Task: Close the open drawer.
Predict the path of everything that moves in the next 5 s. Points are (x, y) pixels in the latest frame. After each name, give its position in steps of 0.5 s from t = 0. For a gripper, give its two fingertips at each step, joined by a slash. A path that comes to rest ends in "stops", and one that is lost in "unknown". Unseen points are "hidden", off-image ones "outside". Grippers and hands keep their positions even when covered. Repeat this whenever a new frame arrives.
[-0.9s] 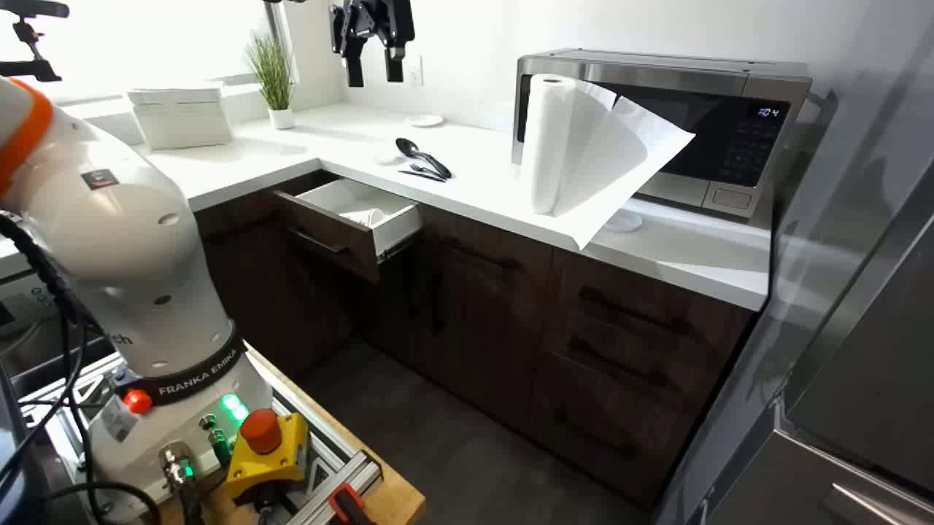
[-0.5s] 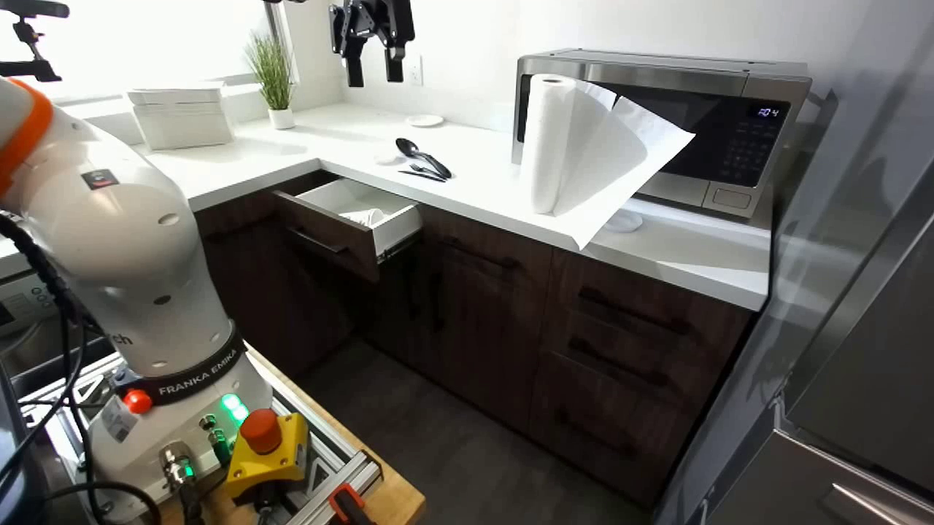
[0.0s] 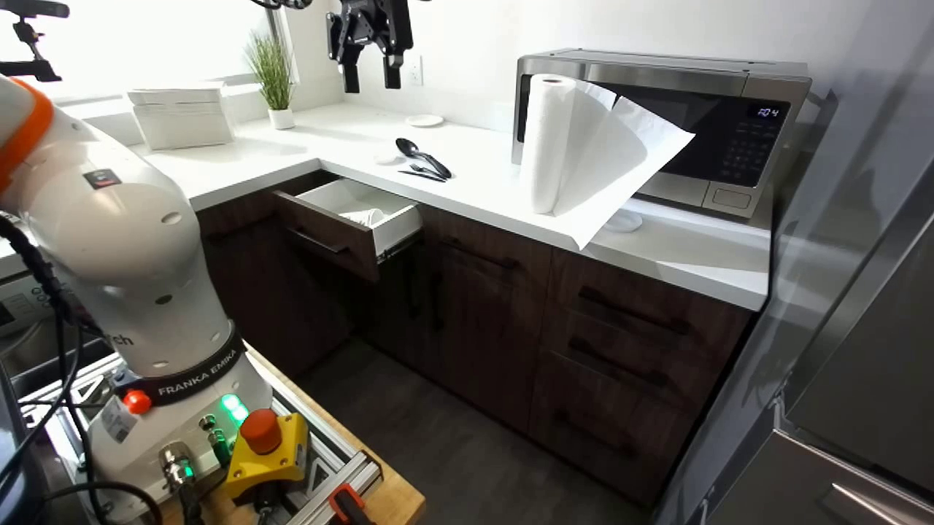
gripper: (395, 91)/(357, 96) (362, 147)/(319, 150) (354, 155)/(309, 158) (363, 161)/(323, 171) (368, 182)/(337, 197) (364, 186)/(335, 202) (348, 192)/(320, 208) (351, 201)/(324, 218) (356, 205)/(330, 222) (367, 183)/(344, 204) (338, 185)/(318, 207)

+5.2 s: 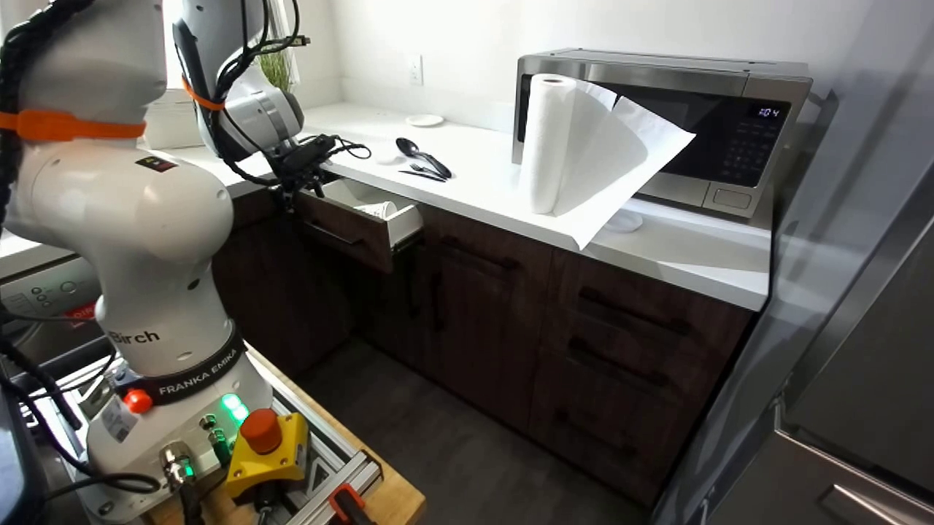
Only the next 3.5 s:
dark wood drawer with white interior: (362, 219) (362, 219) (362, 219) (367, 216) (372, 215) (375, 213) (379, 211) (382, 209)
gripper: (322, 196)/(301, 216) (324, 214)/(302, 231) (335, 225)/(317, 240) (357, 216)/(341, 228) (364, 213)/(348, 225) (380, 207)/(363, 224) (384, 210)/(366, 227) (337, 198)/(319, 212)

